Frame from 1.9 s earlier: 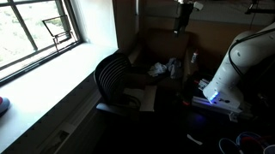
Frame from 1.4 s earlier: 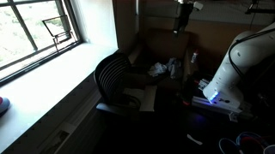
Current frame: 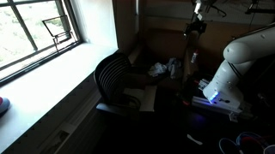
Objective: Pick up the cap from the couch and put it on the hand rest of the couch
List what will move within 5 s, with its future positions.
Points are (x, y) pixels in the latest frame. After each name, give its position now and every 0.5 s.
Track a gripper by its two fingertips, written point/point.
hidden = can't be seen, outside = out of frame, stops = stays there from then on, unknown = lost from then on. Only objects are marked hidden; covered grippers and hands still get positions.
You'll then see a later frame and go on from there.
black two-finger gripper: (185, 38)/(198, 38) (185, 38)/(198, 39) (184, 38)/(197, 39) (181, 40)/(193, 42) (177, 43)/(189, 45) (176, 47)/(186, 50) (173, 57)/(183, 59) (171, 61)/(181, 63) (171, 62)/(180, 65) (172, 64)/(180, 66) (173, 65)/(181, 68)

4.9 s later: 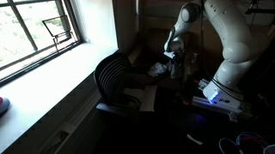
grey cap: (176, 71) (176, 71) (176, 71) (176, 71) (176, 72) (176, 72) (175, 70) (172, 65) (161, 51) (158, 49) (156, 46)
black two-finger gripper: (172, 65)/(180, 67) (174, 66)/(182, 68) (174, 66)/(181, 68) (174, 66)/(181, 68) (174, 67)/(180, 69) (175, 68)/(178, 69) (175, 66)/(176, 67) (173, 60)/(175, 61) (165, 45)/(166, 46) (161, 42)/(163, 43) (158, 38)/(160, 39)

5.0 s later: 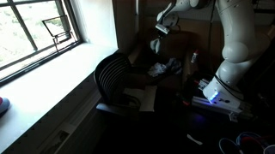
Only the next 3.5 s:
grey cap: (156, 46) (141, 39) (138, 42) (137, 47) (137, 52) (135, 55) (133, 52) (127, 56)
black two-finger gripper: (158, 38)/(160, 39) (145, 31)/(146, 31) (141, 34)/(143, 35) (139, 38)/(141, 39) (137, 42)/(139, 43) (135, 45)/(137, 46) (130, 43)/(132, 44) (129, 46)/(133, 49)

